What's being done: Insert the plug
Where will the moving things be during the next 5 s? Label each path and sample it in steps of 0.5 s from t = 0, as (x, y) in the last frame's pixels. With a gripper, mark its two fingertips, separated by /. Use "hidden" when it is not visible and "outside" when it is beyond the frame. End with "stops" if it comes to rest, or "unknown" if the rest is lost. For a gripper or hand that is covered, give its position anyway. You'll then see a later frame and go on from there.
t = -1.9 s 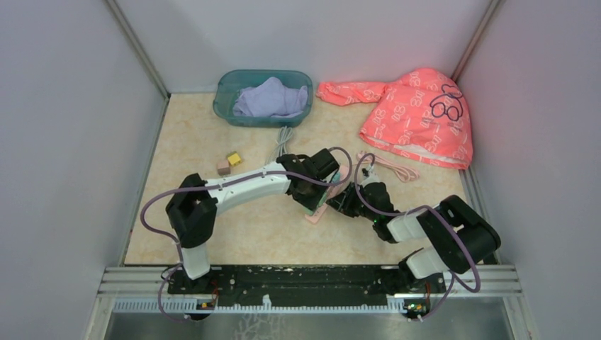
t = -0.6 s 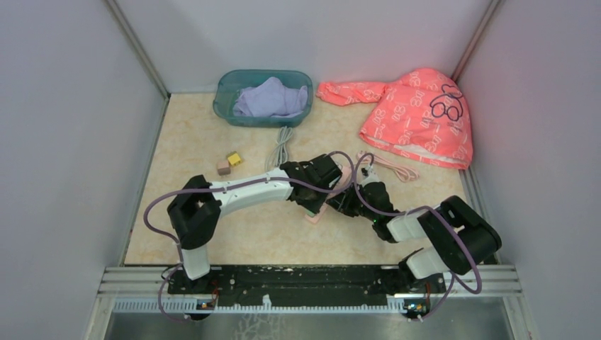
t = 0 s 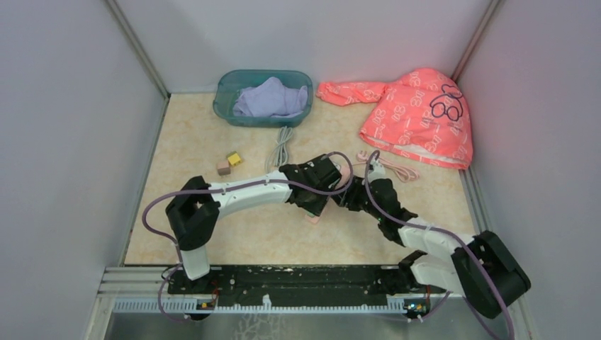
pink power strip: (329, 194) (329, 194) (329, 194) (343, 198) (347, 199) stops
black power strip: hidden (309, 168) (309, 168) (309, 168) (309, 169) (310, 171) (311, 172) (305, 188) (298, 200) stops
grey bundled cord: (281, 151) (281, 151) (281, 151) (281, 151) (281, 152) (281, 152) (281, 153) (272, 178) (264, 203) stops
robot's left gripper: (310, 207)/(319, 212) (300, 208)/(318, 217) (305, 214)/(319, 225) (336, 220)/(346, 231) (328, 200)/(342, 214) (298, 159)/(315, 168) (295, 170)/(310, 180) (292, 193)/(305, 197) (289, 212)/(304, 210) (283, 196)/(306, 193) (232, 172)/(255, 163)
robot's right gripper: (330, 193)/(339, 194) (343, 190)/(360, 191) (349, 183)/(368, 185) (360, 173)/(379, 176) (362, 170)/(383, 172) (358, 171)/(379, 172) stops

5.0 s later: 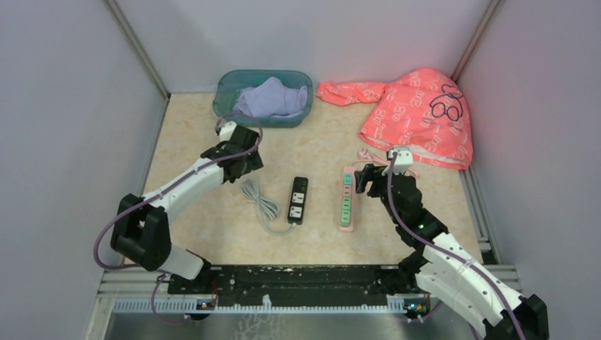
pinkish-brown plug: hidden hidden hidden (223, 170) (237, 177) (264, 167) (284, 170) (298, 176) (301, 180) (303, 182) (306, 182)
robot's left gripper: (231, 172)/(253, 163) (213, 176)/(234, 167) (215, 177)/(231, 170) (218, 172)/(229, 168) (231, 178)/(241, 174) (258, 169)/(268, 169) (282, 170)/(291, 176) (298, 174)/(306, 184) (304, 174)/(310, 185) (306, 176)/(312, 188) (294, 177)/(305, 190)
robot's right gripper: (356, 171)/(377, 170) (355, 173)/(376, 171) (354, 174)/(376, 172) (354, 175)/(375, 173) (349, 170)/(370, 167) (333, 168)/(352, 162) (319, 164)/(336, 159) (306, 173)/(321, 167) (299, 178)/(311, 173) (301, 183)/(306, 181) (304, 179)/(310, 177)

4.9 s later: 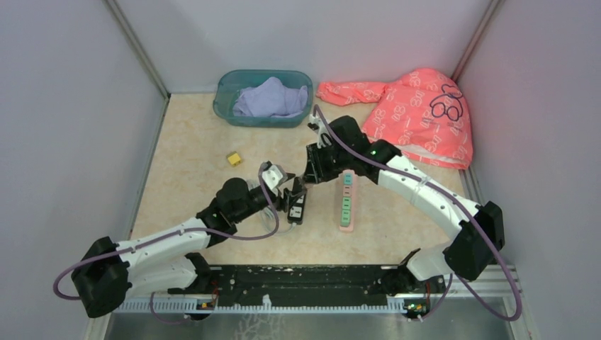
black power strip: (298, 200) (298, 200) (299, 200) (313, 204) (320, 207) (321, 207) hidden hidden hidden (302, 190) (301, 189)
robot's left gripper: (296, 176)/(307, 190) (281, 193)/(294, 199) (281, 207)/(293, 208) (302, 218)/(310, 217) (300, 208)/(310, 206) (297, 208)/(313, 213) (304, 210)/(322, 221) (293, 209)/(310, 218) (299, 205)/(313, 207) (297, 202)/(311, 197) (289, 197)/(311, 187)
robot's right gripper: (303, 180)/(309, 178) (311, 182)/(317, 180) (308, 186)/(314, 184) (309, 185)/(316, 183) (317, 187)/(324, 185) (320, 192)/(327, 191) (329, 184)/(336, 183) (324, 184)/(331, 183) (323, 185)/(330, 184) (339, 180)/(346, 179) (332, 178)/(339, 177)

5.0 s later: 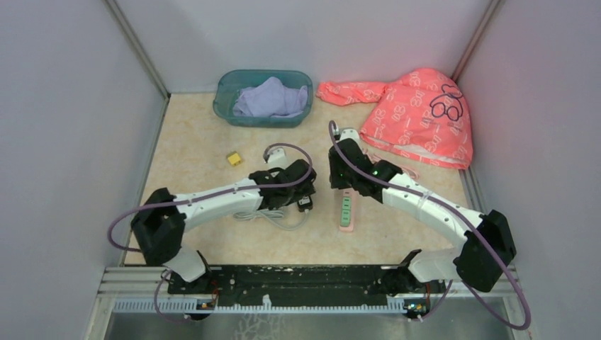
robot's left gripper: (287, 196)/(308, 187) (263, 192)/(280, 181) (271, 179)/(283, 171) (281, 182)/(291, 175) (286, 180)/(295, 175) stops
robot's right gripper: (332, 178)/(339, 177) (320, 177)/(327, 176) (307, 182)/(314, 180) (298, 182)/(304, 181) stops

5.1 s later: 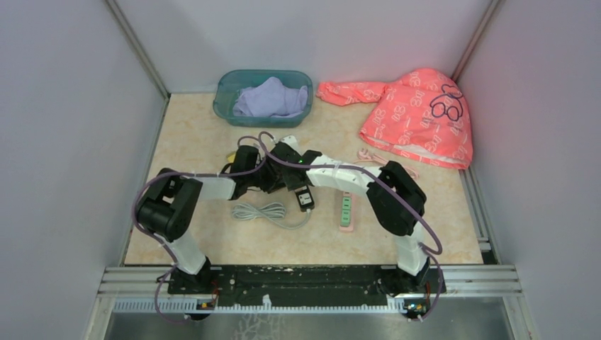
yellow plug: (234, 159) hidden hidden hidden (235, 160) (236, 162) (245, 166) (260, 163) (275, 163) (282, 161) (286, 159)
robot's left gripper: (287, 184)/(292, 178) (270, 182)/(282, 173) (240, 176)/(260, 164) (220, 167)/(239, 153) (223, 163)/(238, 153) (229, 160)/(238, 154) (240, 166)/(247, 158) (260, 163)/(265, 154) (277, 163)/(280, 153) (283, 163)/(285, 152) (285, 162)/(287, 151)
robot's right gripper: (295, 184)/(301, 182) (295, 187)/(310, 181) (298, 176)/(322, 167) (317, 173)/(345, 167) (320, 173)/(348, 168) (321, 172)/(348, 166) (315, 170)/(341, 161) (302, 166)/(328, 157) (286, 163)/(311, 156) (280, 160)/(301, 154) (280, 162)/(295, 157)

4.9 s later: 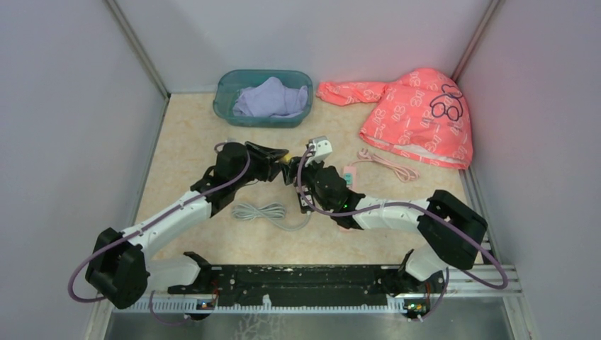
yellow plug: (285, 159) (287, 158) (290, 159) (292, 166) hidden hidden hidden (306, 201) stops
robot's left gripper: (285, 162)/(287, 151) (287, 161)/(288, 150) (287, 165)/(288, 152) (273, 170)/(281, 154) (271, 182)/(285, 172) (282, 192)/(294, 186) (289, 196)/(296, 192) (293, 196)/(297, 193) stops
robot's right gripper: (280, 162)/(296, 157) (281, 158)/(293, 155) (284, 160)/(291, 158) (291, 173)/(297, 171) (295, 181)/(302, 178) (302, 196)/(308, 193) stops

